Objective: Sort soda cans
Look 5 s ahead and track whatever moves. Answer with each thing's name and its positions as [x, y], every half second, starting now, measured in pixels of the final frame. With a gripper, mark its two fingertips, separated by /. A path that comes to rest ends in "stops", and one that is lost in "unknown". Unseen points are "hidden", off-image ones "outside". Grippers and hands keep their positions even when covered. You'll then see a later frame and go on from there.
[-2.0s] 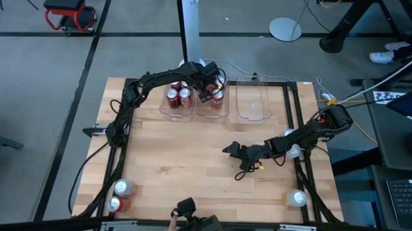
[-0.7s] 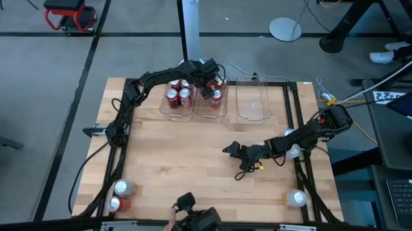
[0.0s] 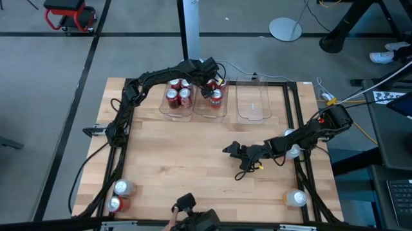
robot's left gripper: [201, 78]/[207, 89] [201, 79]/[207, 91] [197, 112]/[202, 127] [187, 148]/[192, 163] [165, 177]/[174, 190] [139, 194]/[152, 204] [114, 201]/[129, 210] [115, 199]/[125, 211] [111, 199]/[120, 212] stops

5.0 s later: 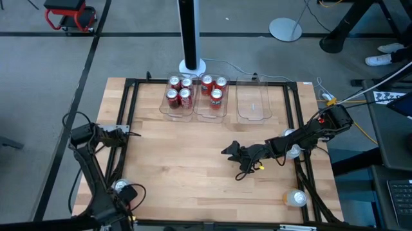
red soda can: [118, 204] hidden hidden hidden [179, 161] [193, 138] [204, 107] [206, 96] stops
robot's left gripper: [113, 201]/[121, 213] [121, 201]/[131, 211] [132, 196]/[141, 206] [152, 178]/[159, 190] [170, 149]/[174, 161] [186, 130]/[189, 142] [197, 93]/[201, 105] [194, 82]/[198, 94] [200, 89]/[202, 100] [203, 88]/[204, 100] [203, 84]/[204, 97]

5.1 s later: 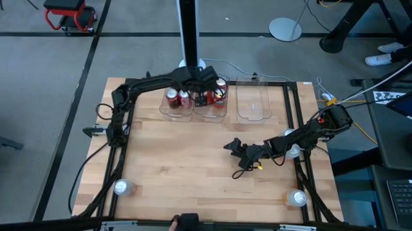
silver and orange can: [286, 138] [286, 138] hidden hidden hidden [286, 138] [286, 138] [284, 137] [282, 137] [281, 136] [277, 133]
robot's left gripper: [202, 82]/[204, 95] [203, 81]/[206, 95] [198, 87]/[201, 100] [208, 87]/[212, 101] [214, 98]/[216, 113] [205, 100]/[207, 115] [203, 100]/[205, 116] stops
robot's right gripper: [231, 154]/[224, 148] [232, 152]/[225, 145] [237, 148]/[230, 141] [247, 145]/[237, 136] [277, 141]/[269, 126] [281, 143]/[276, 128] [288, 140]/[283, 126] [288, 142]/[284, 128] [286, 141]/[281, 127] stops

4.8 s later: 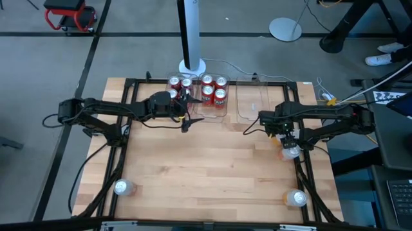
silver and orange can: [281, 136] [272, 130] [263, 123] [257, 101] [256, 83] stops
robot's right gripper: [285, 140]/[281, 129] [279, 136]/[275, 125] [270, 129]/[266, 117] [265, 107]/[261, 96] [265, 91]/[261, 80] [262, 90]/[258, 80] [261, 92]/[257, 81] [262, 91]/[257, 79] [261, 85]/[257, 72] [259, 99]/[252, 86] [253, 130]/[245, 115]

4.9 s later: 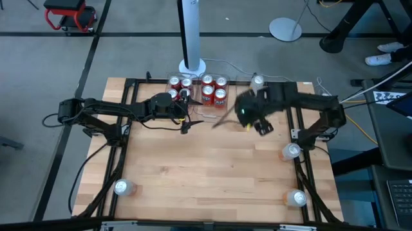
silver and orange can: [295, 198] [295, 198] [295, 198] hidden hidden hidden hidden hidden hidden [253, 169] [247, 140]
robot's right gripper: [253, 123]/[245, 108] [261, 163]/[253, 147] [282, 188]/[275, 170] [284, 198]/[278, 180] [297, 205]/[292, 186] [301, 207]/[296, 189] [301, 207]/[296, 190] [300, 208]/[294, 191] [295, 206]/[290, 191] [264, 184]/[258, 171] [256, 146]/[248, 136]

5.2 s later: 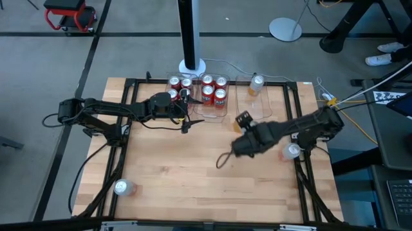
silver and orange can: [243, 126] [249, 99] [252, 98] [254, 98] stops
robot's right gripper: [252, 133]/[244, 123] [257, 106]/[250, 95] [266, 102]/[259, 92] [263, 101]/[257, 91] [264, 102]/[259, 92] [264, 101]/[258, 88] [267, 99]/[260, 86] [254, 94]/[248, 79] [243, 115]/[234, 100] [250, 141]/[239, 127] [265, 173]/[255, 157]

